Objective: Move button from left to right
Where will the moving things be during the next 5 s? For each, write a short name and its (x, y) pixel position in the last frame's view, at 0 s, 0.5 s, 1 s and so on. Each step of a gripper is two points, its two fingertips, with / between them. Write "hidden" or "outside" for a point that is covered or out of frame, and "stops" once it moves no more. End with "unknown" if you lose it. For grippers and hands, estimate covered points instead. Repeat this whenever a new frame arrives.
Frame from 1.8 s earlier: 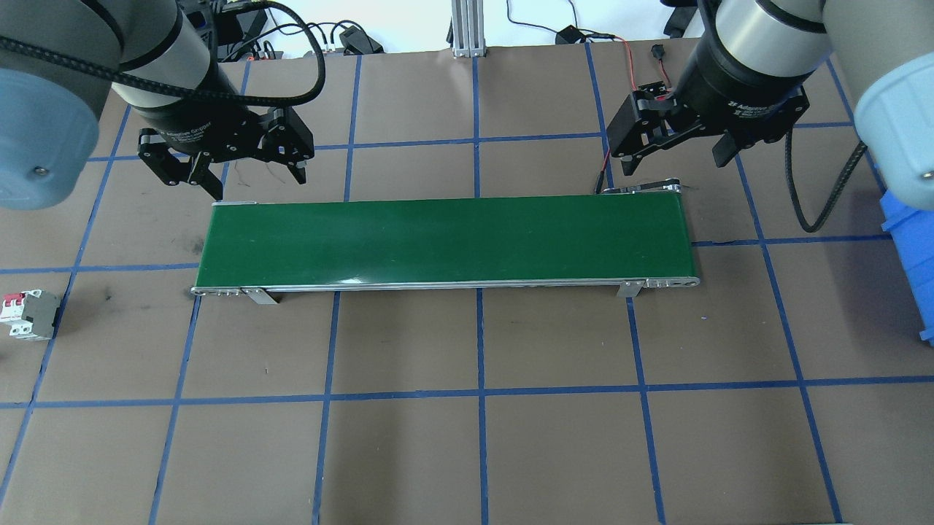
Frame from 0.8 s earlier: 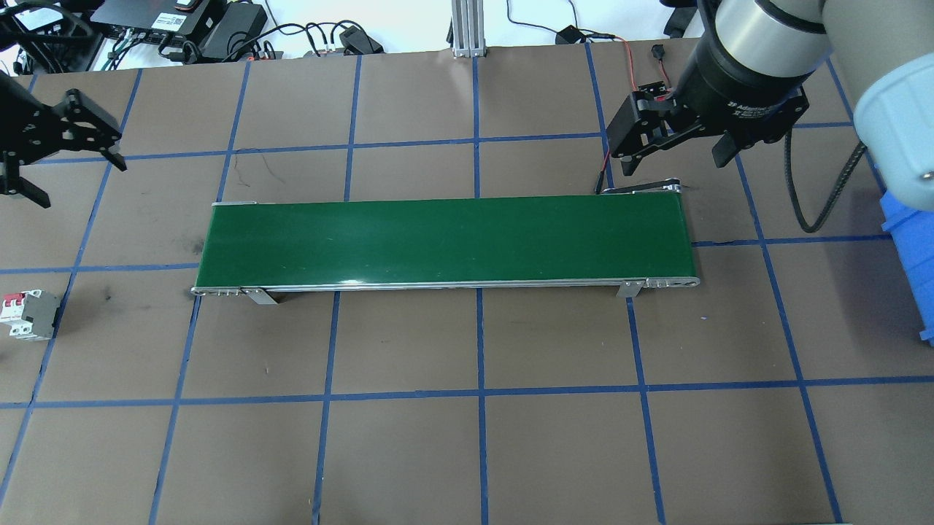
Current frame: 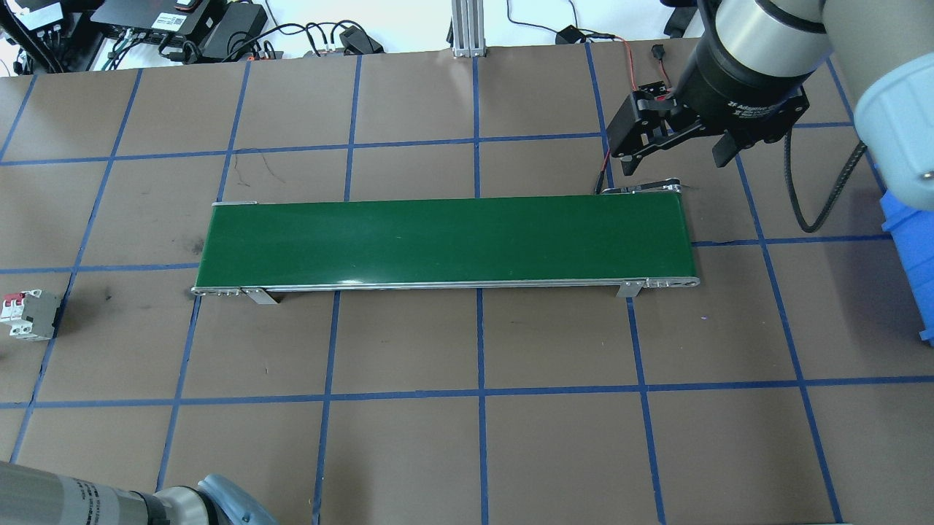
green push button with white body: hidden hidden hidden hidden hidden hidden hidden hidden (107, 179) (186, 182) (236, 204)
left gripper: outside outside outside outside outside outside outside outside (95, 194)/(127, 175) (179, 199)/(205, 177) (232, 221)/(250, 197)

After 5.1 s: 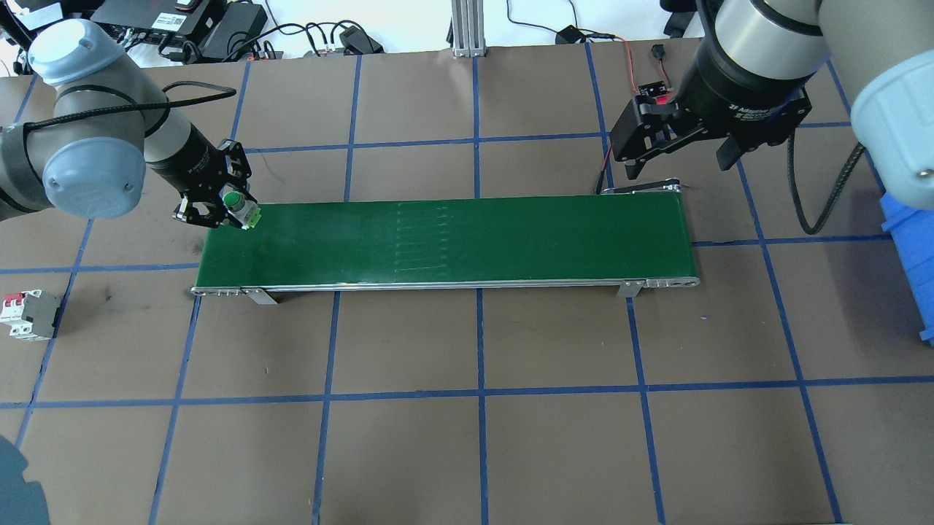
green push button with white body: (242, 209) (250, 219) (265, 229) (301, 235) (343, 234) (386, 232) (428, 232) (474, 230) (518, 229) (564, 229) (604, 227)
left gripper: (239, 226)/(255, 201) (249, 235)/(260, 209) (263, 246)/(274, 219) (269, 257)/(289, 215) (256, 247)/(293, 203) (229, 223)/(284, 189) (192, 205)/(265, 184) (197, 194)/(283, 184) (162, 188)/(255, 184) stops
right gripper: (632, 178)/(724, 169) (632, 178)/(724, 169) (632, 178)/(724, 169) (632, 180)/(724, 171) (622, 183)/(710, 175) (602, 196)/(680, 190) (586, 221)/(654, 216) (565, 219)/(628, 220) (549, 213)/(610, 223) (538, 214)/(597, 225) (585, 232)/(620, 231)

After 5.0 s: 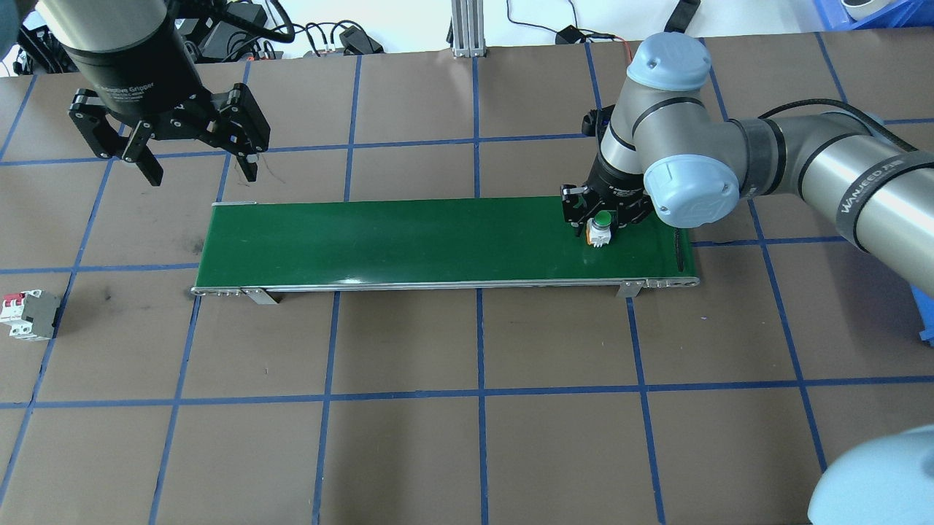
green push button with white body: (598, 229) (683, 200) hidden hidden hidden hidden hidden hidden hidden hidden hidden
right gripper: (579, 233)/(614, 233) (668, 207)/(698, 195) outside outside outside outside outside outside (871, 171)/(933, 146) (680, 164)/(757, 130) (630, 171)/(712, 140)

